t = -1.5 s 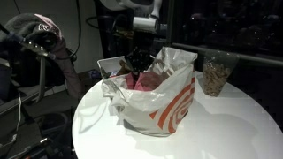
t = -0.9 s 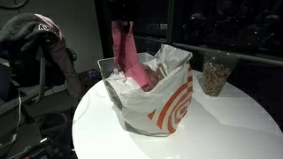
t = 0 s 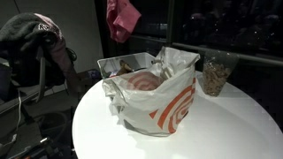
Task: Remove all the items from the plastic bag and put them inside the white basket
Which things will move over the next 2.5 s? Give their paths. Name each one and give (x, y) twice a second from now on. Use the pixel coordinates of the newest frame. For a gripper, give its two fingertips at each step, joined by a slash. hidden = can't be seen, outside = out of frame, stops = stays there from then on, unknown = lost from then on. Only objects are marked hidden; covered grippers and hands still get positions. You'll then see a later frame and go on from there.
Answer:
pink cloth: (122, 19) (123, 38) (128, 60) (129, 69) stops
gripper: outside (122, 15)/(122, 14) (125, 25)/(126, 24) (120, 19)/(125, 14) outside (137, 17)/(148, 15)

